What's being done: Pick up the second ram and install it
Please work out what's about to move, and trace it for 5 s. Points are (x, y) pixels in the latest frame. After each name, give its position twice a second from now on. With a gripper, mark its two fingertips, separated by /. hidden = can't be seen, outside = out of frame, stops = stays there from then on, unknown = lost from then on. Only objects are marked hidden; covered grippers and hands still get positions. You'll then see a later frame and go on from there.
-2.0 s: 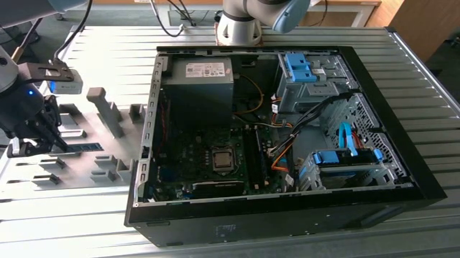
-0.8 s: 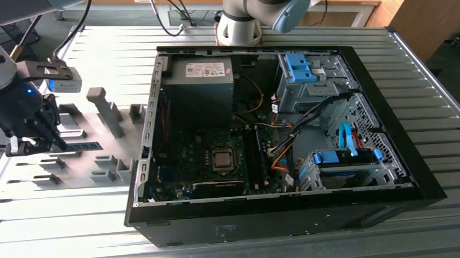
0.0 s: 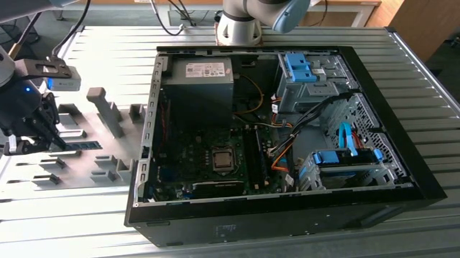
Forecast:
green RAM stick: (64, 147) (63, 146) (62, 145) (61, 144) (60, 143) (60, 142) (59, 141) (58, 140) stops
gripper: (63, 155)/(62, 157) (62, 154)/(62, 156) (61, 153)/(61, 155) (60, 152)/(60, 154) (59, 151)/(59, 153) (59, 150)/(58, 152) (58, 149)/(57, 151) (57, 148)/(56, 150) stops

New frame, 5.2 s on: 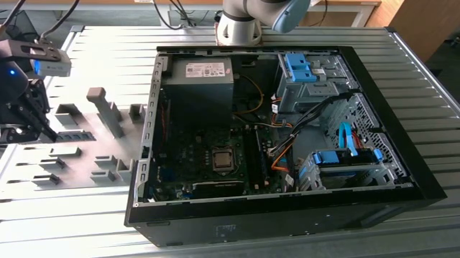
green RAM stick: (55, 138) (55, 137) (54, 137) (54, 136) (53, 135) (52, 134) (51, 134) (50, 133) stops
gripper: (55, 146)/(54, 148) (54, 145)/(53, 147) (53, 145)/(53, 146) (53, 144)/(52, 146) (52, 143)/(51, 145) (51, 142)/(50, 144) (50, 141)/(50, 143) stops

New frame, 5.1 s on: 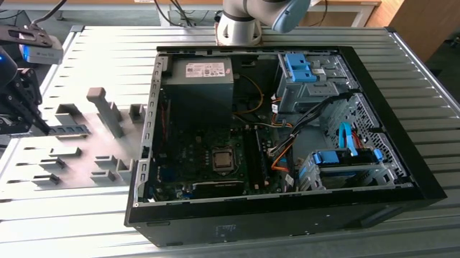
green RAM stick: (48, 131) (48, 131) (47, 130) (47, 130) (46, 129) (46, 129) (45, 128) (43, 126) (40, 123) (38, 121) (36, 119)
gripper: (48, 139)/(47, 140) (47, 138)/(46, 140) (47, 138)/(46, 139) (46, 137)/(46, 139) (46, 137)/(45, 139) (46, 136)/(45, 138) (45, 135)/(44, 137) (44, 134)/(43, 136) (41, 132)/(40, 133) (39, 129)/(38, 131) (37, 127)/(36, 129)

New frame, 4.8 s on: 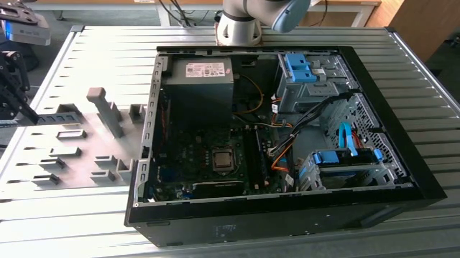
green RAM stick: (37, 120) (35, 118) (33, 117) (31, 115) (30, 114) (28, 112) (27, 110) (22, 106) (17, 101) (13, 97) (9, 93)
gripper: (38, 128)/(37, 129) (36, 126)/(35, 128) (34, 124)/(33, 126) (33, 123)/(32, 125) (32, 122)/(31, 124) (31, 121)/(30, 123) (29, 118)/(28, 120) (26, 115)/(25, 117) (22, 111)/(21, 113) (17, 106)/(16, 108) (12, 101)/(11, 102)

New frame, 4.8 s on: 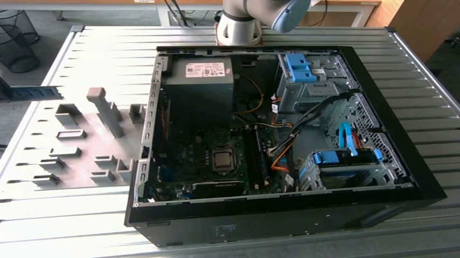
gripper: (14, 103)/(13, 105) (9, 97)/(8, 99) (8, 96)/(7, 98) (8, 96)/(7, 98) (10, 96)/(8, 98) (12, 96)/(10, 98) (13, 96)/(12, 98) (14, 96)/(13, 98) (16, 96)/(15, 98) stops

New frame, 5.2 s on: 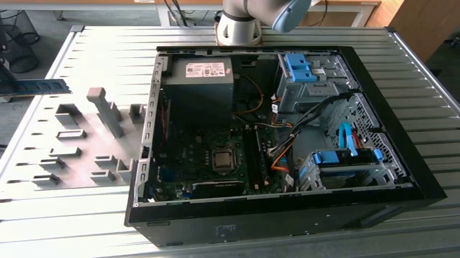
green RAM stick: (16, 88) (18, 88) (20, 88) (22, 87) (23, 87) (25, 87) (27, 87) (28, 87) (30, 87) stops
gripper: (20, 96)/(19, 98) (22, 96)/(21, 98) (24, 96)/(23, 98) (26, 96)/(25, 97) (27, 96)/(26, 97) (29, 96)/(28, 97) (30, 96)/(29, 97) (32, 96)/(31, 97) (34, 96)/(32, 97) (35, 96)/(34, 97) (37, 96)/(36, 97)

